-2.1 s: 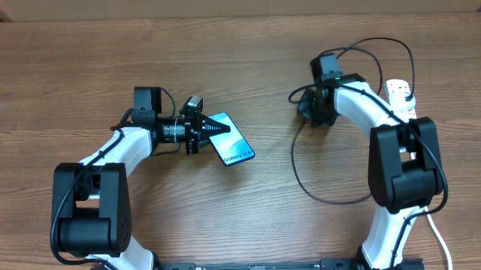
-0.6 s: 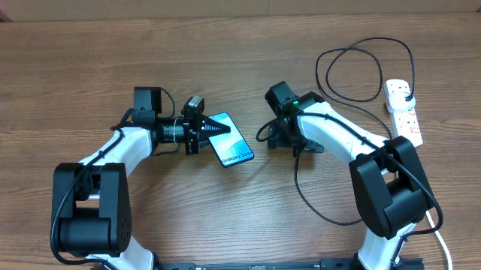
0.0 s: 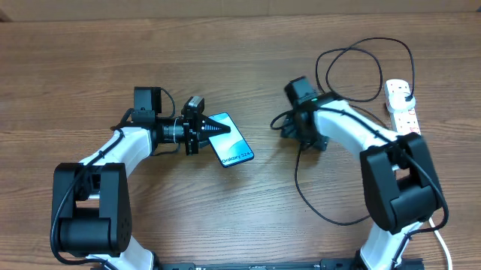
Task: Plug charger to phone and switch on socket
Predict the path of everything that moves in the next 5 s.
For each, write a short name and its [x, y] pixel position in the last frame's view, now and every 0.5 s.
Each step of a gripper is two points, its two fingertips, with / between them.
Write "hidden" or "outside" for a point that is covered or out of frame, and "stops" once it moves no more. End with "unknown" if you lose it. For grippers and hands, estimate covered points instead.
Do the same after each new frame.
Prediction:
Galaxy smartphone: [229, 140] [229, 140] [229, 140] [229, 140] [229, 140] [228, 135] [237, 128] [241, 128] [241, 128] [244, 130] [247, 131]
black charger cable: [358, 109] [358, 109] [358, 109] [358, 109] [357, 109] [356, 111] [353, 117] [352, 119] [353, 119] stops
robot's left gripper: [230, 130]/[230, 130] [230, 130]/[230, 130] [230, 130]/[230, 130] [230, 130]/[230, 130] [230, 131]/[230, 130] [230, 126]/[230, 125] [239, 114]/[239, 114] [246, 118]/[246, 117] [246, 118]/[246, 117] [250, 120]/[250, 120] [251, 121]/[251, 121]
robot's right gripper: [290, 133]/[315, 141] [296, 133]/[315, 140] [299, 135]/[310, 139] [299, 141]/[310, 145] [298, 144]/[298, 144] [296, 150]/[296, 150] [257, 196]/[257, 196] [254, 202]/[254, 202] [261, 201]/[261, 201] [263, 198]/[263, 198] [266, 196]/[266, 196]

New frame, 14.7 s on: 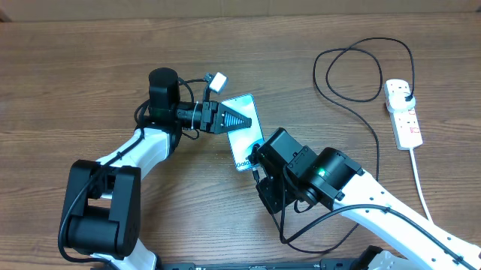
Galaxy smartphone: [244, 132] [244, 132] [244, 132] [235, 127] [226, 121] [201, 113] [201, 113] [207, 116] [222, 124] [238, 133] [238, 133]
robot's left gripper: [251, 123]/[251, 123] [251, 123]/[251, 123] [251, 123]/[251, 123] [251, 123]/[251, 123] [231, 111]/[231, 111] [204, 103]/[204, 102] [204, 103]/[204, 103] [204, 103]/[204, 103] [219, 111]/[219, 111] [244, 123]/[244, 123] [244, 123]/[244, 123]
robot's right gripper: [263, 195]/[263, 195] [263, 195]/[263, 195] [263, 195]/[263, 195] [265, 180]/[265, 180] [253, 181]/[267, 171] [251, 185]/[260, 180] [243, 190]/[252, 185] [257, 192]/[257, 192] [253, 199]/[253, 199] [253, 206]/[253, 206] [255, 203]/[255, 203]

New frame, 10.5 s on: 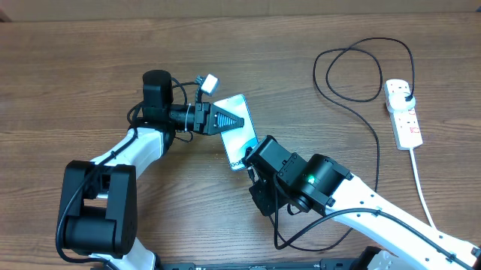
Galaxy smartphone: [238, 132] [238, 132] [238, 132] [238, 131] [238, 131] [238, 131] [236, 129] [232, 125] [234, 122] [260, 120] [282, 116]
robot's left gripper: [244, 122]/[244, 122] [244, 122]/[244, 122] [244, 122]/[243, 122] [244, 122]/[244, 122] [244, 122]/[244, 122] [244, 122]/[244, 122] [241, 120]/[241, 120] [238, 116]/[238, 116] [235, 113]/[235, 113] [254, 115]/[254, 115] [276, 105]/[276, 105]
robot's right gripper: [260, 194]/[260, 194] [257, 195]/[257, 195] [260, 190]/[260, 190] [254, 183]/[257, 180] [248, 188]/[257, 182] [250, 183]/[256, 180] [250, 176]/[250, 176] [248, 170]/[248, 170] [242, 169]/[247, 166] [232, 170]/[269, 153] [291, 173]/[335, 164]

